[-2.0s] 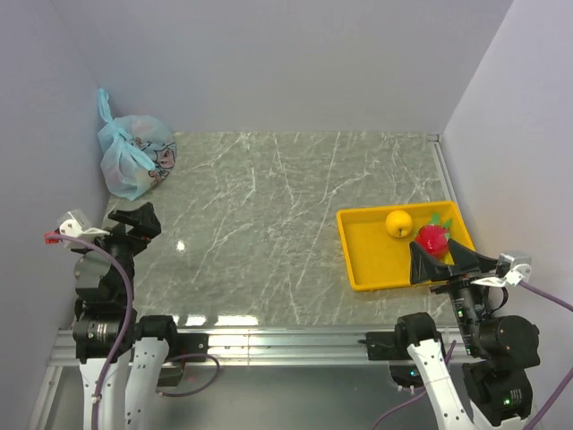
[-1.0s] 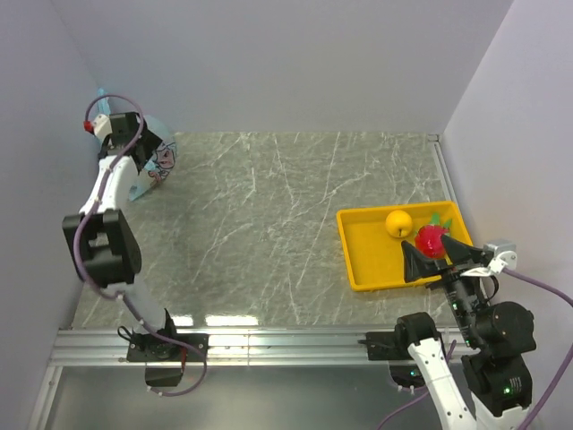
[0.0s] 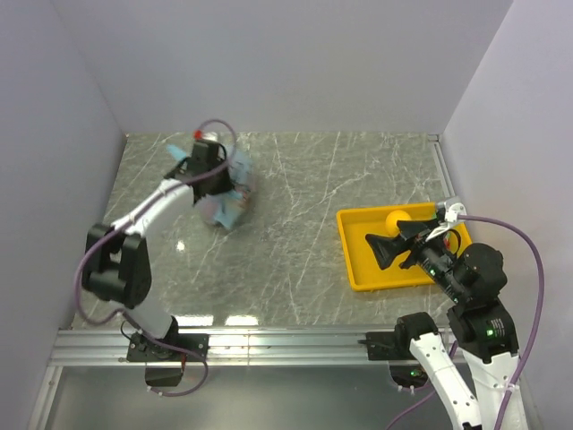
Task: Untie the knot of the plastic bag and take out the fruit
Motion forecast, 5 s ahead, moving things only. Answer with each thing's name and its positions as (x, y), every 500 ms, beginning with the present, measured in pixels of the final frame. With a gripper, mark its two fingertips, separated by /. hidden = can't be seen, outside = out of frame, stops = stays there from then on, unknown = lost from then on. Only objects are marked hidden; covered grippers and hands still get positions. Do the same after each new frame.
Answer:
light blue printed plastic bag: (222, 186) (283, 253) (278, 260) (276, 267) (286, 257) (286, 261) (286, 263) (278, 261) (263, 252) (265, 263) (260, 240)
pink-orange peach: (209, 211) (316, 258) (318, 262) hidden hidden hidden hidden hidden hidden hidden hidden
robot's left gripper: (230, 186)/(230, 186) (235, 247)/(257, 241) (256, 216)/(279, 213) (273, 241)/(273, 241) (207, 229)/(207, 229) (239, 219)/(262, 213) (267, 234)/(290, 234) (257, 231)/(257, 231) (216, 217)/(216, 217) (218, 246)/(218, 246) (207, 247)/(207, 247)
robot's right gripper: (366, 233)/(394, 221) (339, 236)/(363, 227) (287, 240)/(314, 236) (296, 255)/(302, 255) (333, 251)/(333, 251) (321, 253)/(321, 253) (315, 257)/(315, 257) (322, 254)/(322, 254) (315, 249)/(337, 242) (269, 227)/(294, 211) (309, 198)/(309, 198)

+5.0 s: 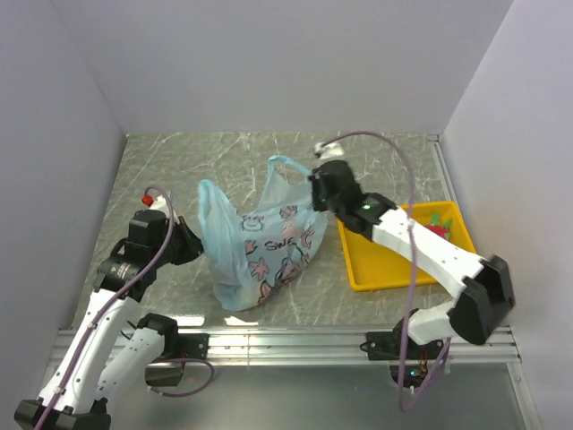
light blue printed plastic bag: (260, 238) (261, 219) (265, 222) (267, 223) (270, 226) (268, 234) (260, 245) (268, 245) (273, 241) (270, 247) (272, 252)
bunch of dark red grapes: hidden hidden hidden hidden hidden (265, 236) (264, 241) (276, 248) (280, 251) (275, 254) (275, 257)
green-yellow mango: hidden hidden hidden hidden hidden hidden (240, 224) hidden hidden hidden (256, 227)
pink-orange peach: hidden hidden (290, 207) hidden hidden hidden hidden (304, 226) hidden hidden (298, 232)
robot's left gripper: (206, 245)/(206, 245) (195, 215)/(208, 209) (220, 236)/(243, 223) (252, 222)/(273, 213) (258, 223)/(258, 223) (234, 268)/(234, 268) (222, 280)/(222, 280) (213, 278)/(214, 276) (221, 242)/(249, 234) (228, 244)/(256, 237) (228, 265)/(228, 265)
robot's right gripper: (314, 193)/(314, 193) (308, 223)/(308, 223) (300, 248)/(300, 248) (302, 240)/(302, 240) (310, 239)/(310, 239) (319, 234)/(329, 235) (261, 215)/(267, 212) (310, 267)/(317, 266) (278, 241)/(288, 239) (249, 267)/(257, 263) (301, 258)/(313, 257)

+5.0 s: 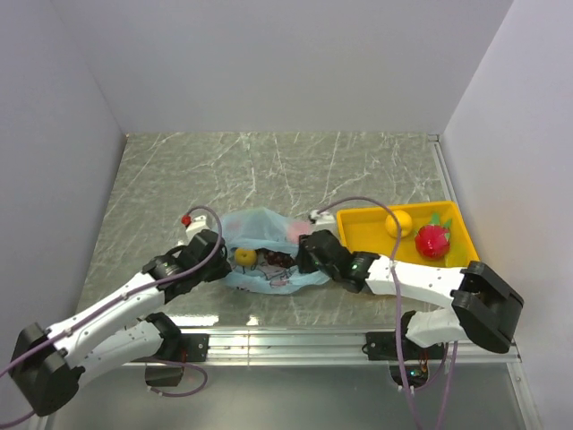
light blue printed plastic bag: (272, 252) (271, 255) (271, 260) (269, 262) (268, 263) (268, 263) (269, 260) stops
orange citrus fruit: (244, 256) (247, 261) (244, 262) (244, 264) (244, 266) hidden (261, 243) hidden (388, 257) hidden hidden
red apple: (233, 229) (233, 233) (233, 235) (233, 236) (233, 236) (233, 238) (235, 244) stops
robot's left gripper: (228, 266)/(228, 266) (234, 275)/(234, 275) (232, 276)/(232, 276) (230, 281)/(230, 281) (231, 281)/(231, 281) (231, 280)/(232, 280) (231, 270)/(231, 270) (232, 269)/(232, 269) (232, 267)/(232, 267) (233, 266)/(233, 266) (237, 254)/(237, 254)
robot's right gripper: (296, 259)/(307, 257) (268, 262)/(281, 255) (259, 314)/(269, 303) (235, 266)/(256, 256) (235, 266)/(260, 257) (237, 265)/(254, 258) (269, 231)/(287, 223) (370, 231)/(389, 238) (370, 227)/(397, 238) (286, 235)/(301, 225) (250, 266)/(262, 254)

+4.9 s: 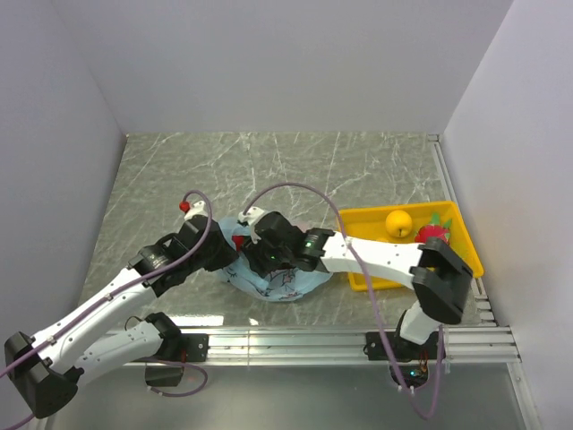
light blue printed plastic bag: (272, 257) (272, 254) (271, 257) (270, 260) (269, 259) (269, 259) (270, 259) (270, 258) (271, 255) (269, 246) (265, 243)
orange citrus fruit: hidden hidden hidden hidden (379, 258) hidden (388, 268) hidden hidden hidden hidden
bunch of dark red grapes: (272, 257) (272, 255) (267, 257) (259, 256) (302, 208) (372, 246) stops
robot's left gripper: (237, 254)/(237, 254) (235, 260)/(235, 260) (234, 270)/(234, 270) (232, 268)/(232, 268) (233, 266)/(233, 266) (232, 265)/(232, 265) (232, 263)/(232, 263) (231, 258)/(231, 258) (233, 260)/(233, 260) (237, 260)/(237, 260) (239, 260)/(239, 260)
robot's right gripper: (252, 268)/(263, 257) (260, 246)/(277, 230) (264, 253)/(267, 249) (257, 254)/(258, 253) (308, 200)/(311, 198) (375, 232)/(392, 235) (334, 218)/(359, 216) (247, 252)/(264, 244) (251, 246)/(274, 241) (245, 228)/(272, 222) (237, 229)/(263, 223)

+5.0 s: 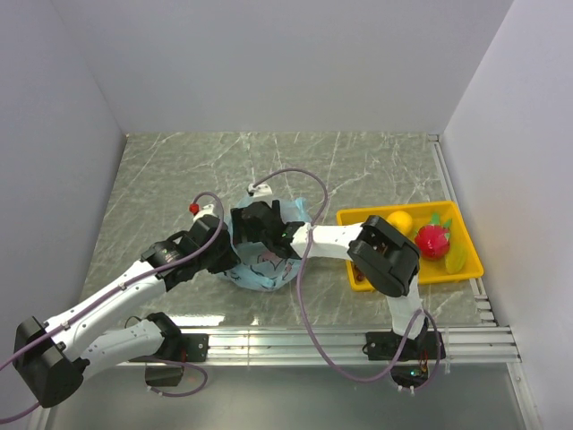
light blue printed plastic bag: (265, 243) (255, 232) (252, 230) (262, 238) (264, 238) (267, 237) (268, 236) (268, 237) (267, 238) (266, 240) (264, 243)
green-yellow mango: hidden hidden hidden (251, 226) (255, 236) (352, 220) hidden (407, 266) hidden hidden (406, 263)
pink-orange peach: hidden hidden hidden hidden hidden (275, 208) (275, 208) (275, 208) hidden hidden (270, 235)
robot's left gripper: (239, 260)/(239, 260) (243, 258)/(243, 258) (237, 259)/(238, 259) (225, 264)/(225, 264) (230, 256)/(230, 256) (229, 255)/(229, 255) (229, 254)/(229, 254) (230, 257)/(230, 257) (231, 257)/(231, 257) (231, 260)/(231, 260) (230, 267)/(230, 267)
robot's right gripper: (237, 229)/(263, 223) (218, 226)/(243, 220) (222, 226)/(237, 223) (251, 233)/(268, 227) (251, 252)/(263, 239) (354, 209)/(375, 211) (394, 236)/(418, 252) (364, 221)/(389, 228) (250, 225)/(273, 215) (268, 215)/(290, 202) (267, 215)/(267, 215)

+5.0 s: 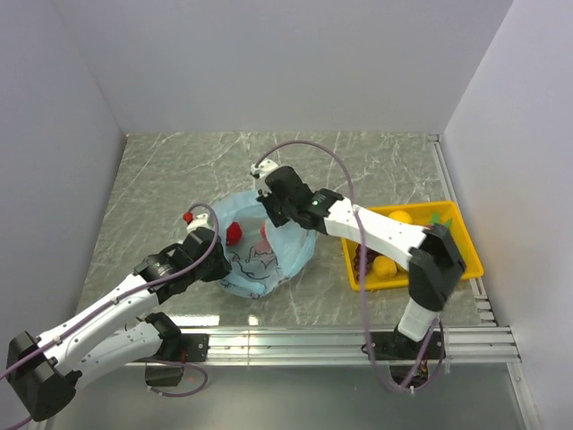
light blue printed plastic bag: (263, 243) (267, 252) (268, 254) (269, 255) (269, 255) (269, 255) (270, 255) stops
pink-orange peach: (272, 232) (246, 270) (246, 269) (246, 268) (247, 269) (266, 259) (318, 233) (357, 215) (358, 225) stops
red apple: (232, 233) (242, 245) (254, 244) (261, 243) hidden hidden hidden (261, 242) stops
robot's right gripper: (270, 214)/(270, 214) (285, 236)/(285, 236) (274, 241)/(297, 230) (237, 254)/(261, 243) (231, 265)/(258, 259) (235, 267)/(260, 262) (256, 236)/(282, 228) (348, 207)/(373, 215) (348, 220)/(372, 228) (349, 214)/(378, 219) (258, 245)/(283, 234)

